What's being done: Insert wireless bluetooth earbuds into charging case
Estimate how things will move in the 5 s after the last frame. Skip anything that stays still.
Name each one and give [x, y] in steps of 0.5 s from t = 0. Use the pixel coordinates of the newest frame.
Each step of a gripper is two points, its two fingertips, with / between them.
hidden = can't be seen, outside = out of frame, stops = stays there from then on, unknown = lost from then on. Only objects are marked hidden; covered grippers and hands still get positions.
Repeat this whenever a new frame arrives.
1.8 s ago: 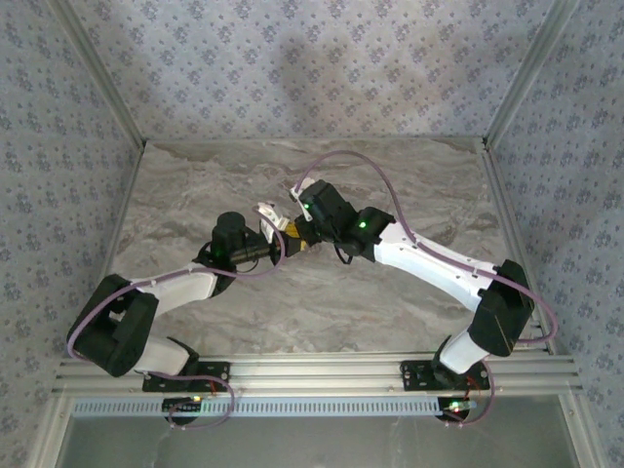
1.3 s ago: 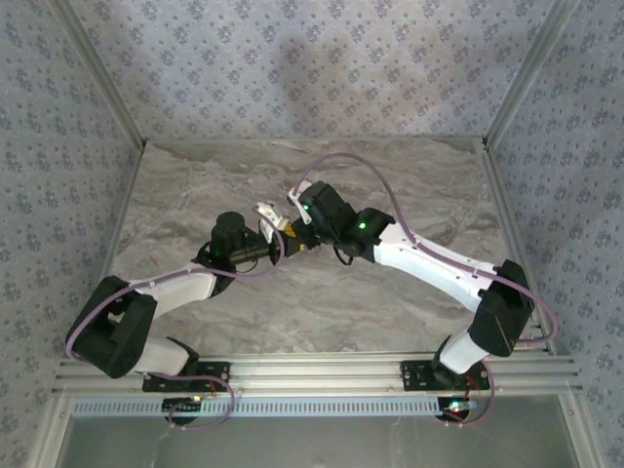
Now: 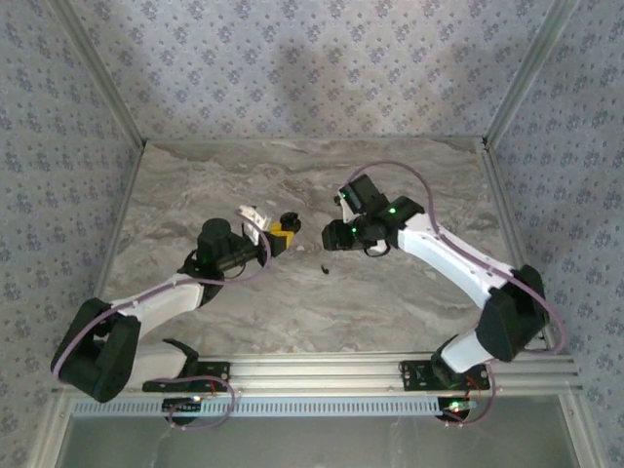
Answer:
round black charging case: [290, 222] [276, 224] [270, 225] stops
robot's left gripper: [288, 230]/[291, 233] [271, 233]/[274, 235] stops
robot's right gripper: [326, 243]/[341, 242] [317, 261]/[330, 260] [313, 265]/[324, 264] [308, 277]/[316, 276] [317, 274]/[329, 273] [320, 275]/[332, 278] [315, 273]/[326, 275] [320, 272]/[330, 274] [318, 275]/[327, 276] stops

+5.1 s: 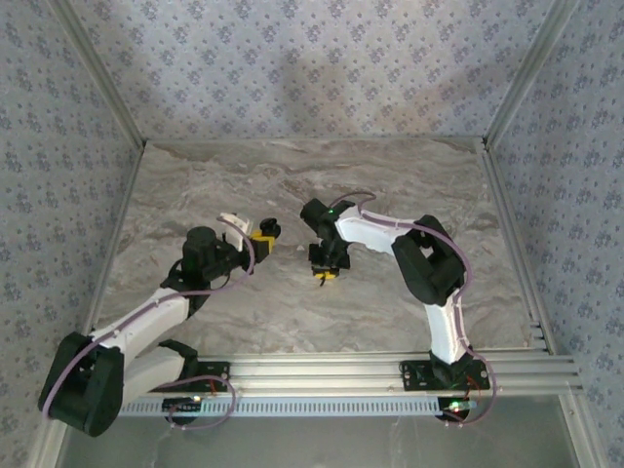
round black charging case: [270, 229] [290, 233] [304, 231] [307, 230] [308, 230] [308, 229] [308, 229] [308, 229] [308, 230] [307, 229] [305, 225]
robot's left gripper: [269, 237]/[272, 239] [289, 244]/[292, 246] [304, 238]/[306, 242] stops
robot's right gripper: [320, 276]/[325, 276] [328, 240]/[332, 240] [314, 225]/[318, 223] [308, 222]/[312, 220] [304, 222]/[308, 220] [303, 224]/[307, 222] [301, 226]/[305, 223] [307, 226]/[311, 223] [307, 229]/[311, 226] [306, 231]/[310, 228] [301, 234]/[314, 228]

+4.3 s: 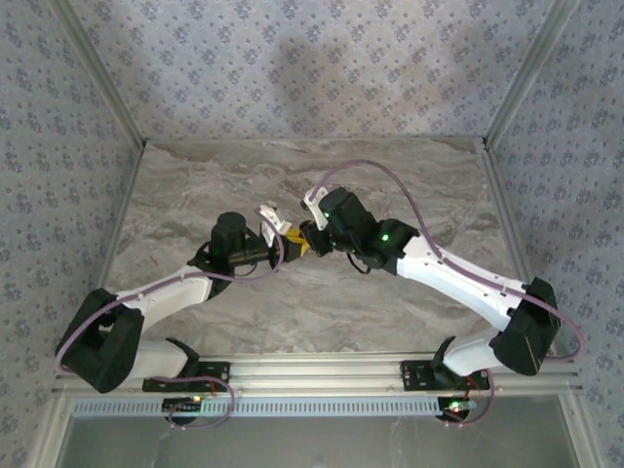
robot's right gripper: [306, 230]/[310, 227] [304, 233]/[311, 230] [307, 225]/[322, 219] [315, 226]/[321, 226] [308, 224]/[313, 224] [304, 225]/[309, 225] [301, 226]/[307, 226] [300, 226]/[306, 225] [303, 225]/[311, 224] [305, 226]/[309, 226] [301, 225]/[304, 225]

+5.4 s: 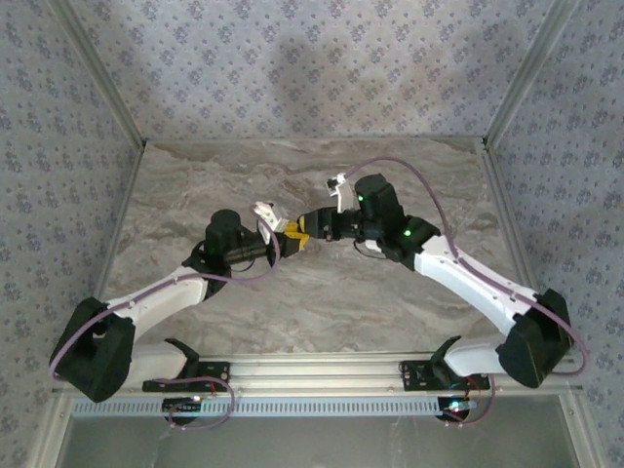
round black charging case: [305, 224] [315, 233] [316, 234] [319, 228] [333, 231] [344, 239] [350, 238] stops
robot's left gripper: [305, 232]/[307, 235] [312, 239]/[313, 243] [313, 238]/[314, 242] [314, 232]/[316, 235] [328, 237]/[331, 238] [340, 243]/[343, 242] [346, 243]/[352, 242] [313, 228]/[333, 228] [185, 211]/[222, 208] [172, 235]/[206, 231] [173, 234]/[206, 229]
robot's right gripper: [301, 221]/[308, 220] [317, 215]/[329, 213] [304, 227]/[312, 225] [337, 216]/[347, 216] [377, 225]/[389, 232] [380, 230]/[391, 237] [378, 230]/[389, 237] [382, 228]/[399, 237] [415, 226]/[449, 234] [424, 227]/[457, 232] [417, 225]/[449, 227]

